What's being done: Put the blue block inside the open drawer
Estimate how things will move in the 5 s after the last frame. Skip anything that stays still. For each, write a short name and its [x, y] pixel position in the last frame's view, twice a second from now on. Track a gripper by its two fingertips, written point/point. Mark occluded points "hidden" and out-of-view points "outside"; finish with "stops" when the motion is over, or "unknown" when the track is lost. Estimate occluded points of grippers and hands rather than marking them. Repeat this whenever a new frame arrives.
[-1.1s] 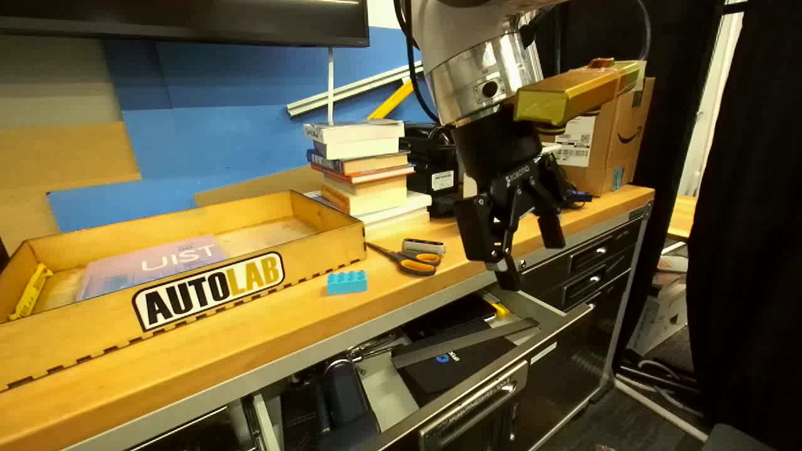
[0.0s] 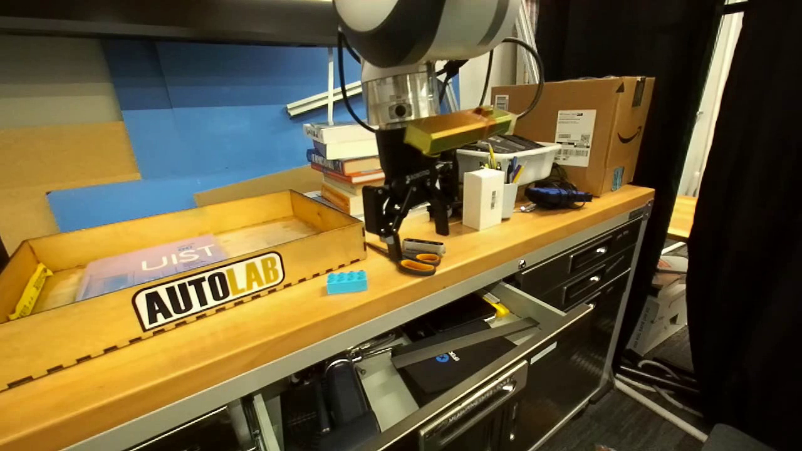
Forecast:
blue toy block: [347, 282] [347, 282] [347, 282] [345, 282] [346, 283] [368, 293] [418, 333] [446, 355] [456, 362] [456, 362] [442, 352]
black drawer with metal handle: [424, 375] [424, 375] [424, 375] [424, 375] [424, 375] [424, 375] [424, 375] [424, 375] [424, 375] [424, 375] [404, 364]
black two-finger gripper: [397, 262]/[444, 234] [344, 269]/[391, 249] [313, 287]/[363, 269] [320, 290]/[365, 275] [329, 293]/[368, 282] [355, 303]/[382, 295] [404, 335]/[432, 328] [431, 345]/[466, 339] [450, 367]/[497, 360] [466, 395]/[527, 384] [459, 393]/[522, 389]

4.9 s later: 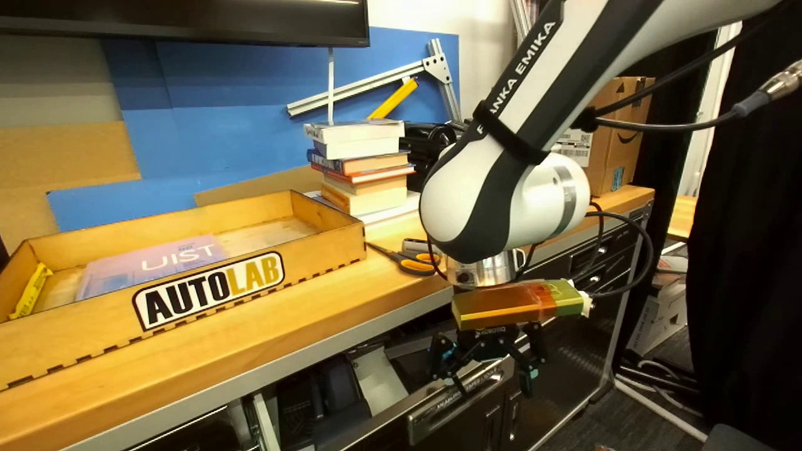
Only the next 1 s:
black drawer with metal handle: [410, 367] [371, 344] [365, 340]
black two-finger gripper: [465, 400]/[529, 395] [424, 354]/[483, 351] [411, 346]/[472, 342]

